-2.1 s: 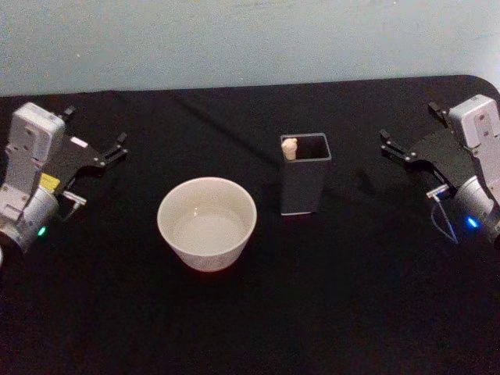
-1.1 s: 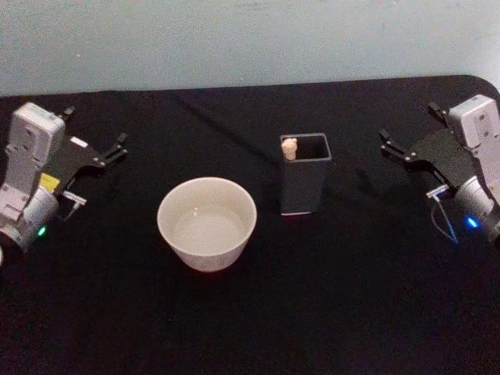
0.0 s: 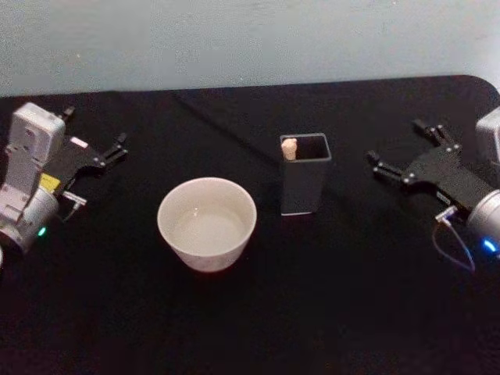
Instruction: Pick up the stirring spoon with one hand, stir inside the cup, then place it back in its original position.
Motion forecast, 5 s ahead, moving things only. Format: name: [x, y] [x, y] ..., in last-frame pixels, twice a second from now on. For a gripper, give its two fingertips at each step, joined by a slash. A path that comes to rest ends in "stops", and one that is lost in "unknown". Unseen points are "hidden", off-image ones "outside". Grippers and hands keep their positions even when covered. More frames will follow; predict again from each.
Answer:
metal spoon with beige handle: [291, 170] [291, 170] [291, 170] [291, 170] [291, 170] [291, 170] [291, 170] [293, 169] [294, 167] [295, 161] [300, 150]
robot's right gripper: [374, 151]/[418, 122] [335, 175]/[373, 138] [300, 180]/[335, 140] [276, 168]/[311, 129] [267, 162]/[302, 125] [265, 162]/[299, 125] [268, 157]/[295, 128] [276, 149]/[288, 137] [280, 147]/[287, 140] [281, 140]/[288, 133] [289, 124]/[296, 117]

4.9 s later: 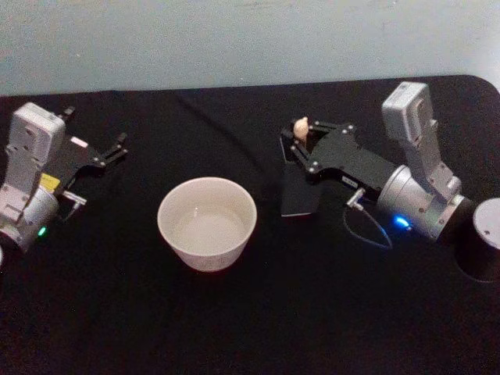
metal spoon with beige handle: [297, 155] [310, 129] [320, 112] [297, 110] [271, 115] [234, 146] [220, 168] [217, 185] [219, 194] [224, 200] [220, 209]
robot's right gripper: [286, 130]/[293, 123] [301, 99]/[308, 93] [313, 74]/[321, 68] [311, 48]/[319, 42] [260, 76]/[268, 69] [219, 113]/[226, 105] [205, 136]/[212, 128] [203, 155]/[209, 148] [203, 166]/[210, 158] [210, 171]/[216, 163] [206, 184]/[212, 175]

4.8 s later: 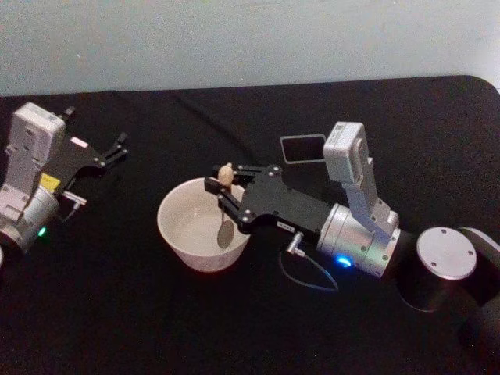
metal spoon with beige handle: [224, 205] [215, 214] [199, 211] [204, 204] [216, 196] [224, 197] [210, 208] [195, 209] [208, 192] [220, 184] [221, 196]
robot's right gripper: [209, 178]/[215, 170] [197, 190]/[203, 181] [179, 186]/[185, 177] [179, 170]/[185, 161] [198, 157]/[204, 149] [208, 167]/[214, 159] [196, 181]/[202, 172] [177, 180]/[183, 172] [188, 159]/[194, 151] [208, 155]/[215, 148] [212, 165]/[218, 157]

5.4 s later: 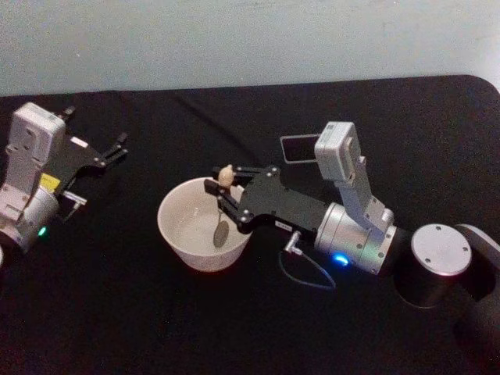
metal spoon with beige handle: [222, 206] [211, 206] [202, 204] [212, 191] [222, 193] [221, 202] [218, 213] [218, 203] [218, 193] [219, 184] [221, 194]
robot's right gripper: [209, 179]/[215, 171] [195, 184]/[201, 176] [187, 176]/[193, 168] [197, 161]/[203, 153] [209, 163]/[215, 154] [213, 171]/[219, 163] [204, 185]/[210, 176] [190, 183]/[196, 174] [188, 167]/[194, 159] [205, 156]/[211, 148] [207, 168]/[214, 159]

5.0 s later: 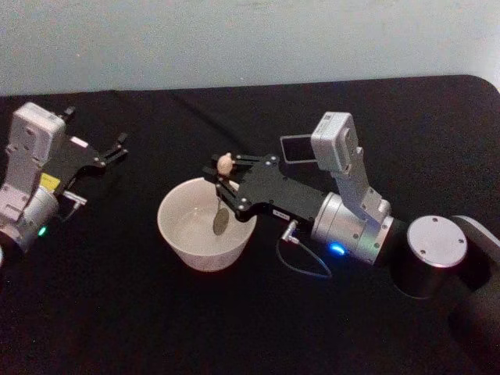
metal spoon with beige handle: [221, 194] [222, 181] [225, 150] [263, 110] [298, 95] [311, 113] [307, 131] [301, 148] [299, 155] [295, 158] [293, 159]
robot's right gripper: [207, 168]/[214, 159] [207, 160]/[213, 152] [212, 121]/[219, 112] [240, 63]/[248, 54] [297, 54]/[305, 47] [307, 77]/[315, 70] [300, 99]/[307, 93] [292, 121]/[299, 115] [289, 128]/[296, 122] [286, 129]/[298, 118] [276, 135]/[306, 110]

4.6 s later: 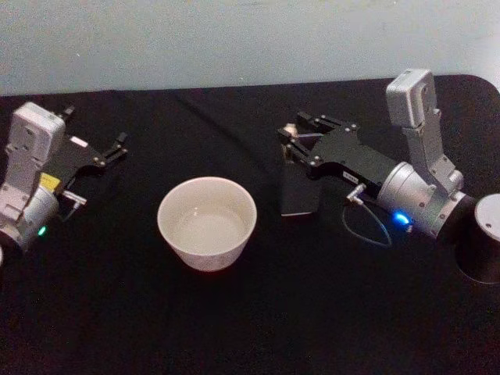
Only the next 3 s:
robot's right gripper: [284, 130]/[299, 116] [275, 137]/[308, 109] [274, 133]/[313, 101] [335, 102]/[383, 80] [335, 146]/[379, 126] stops

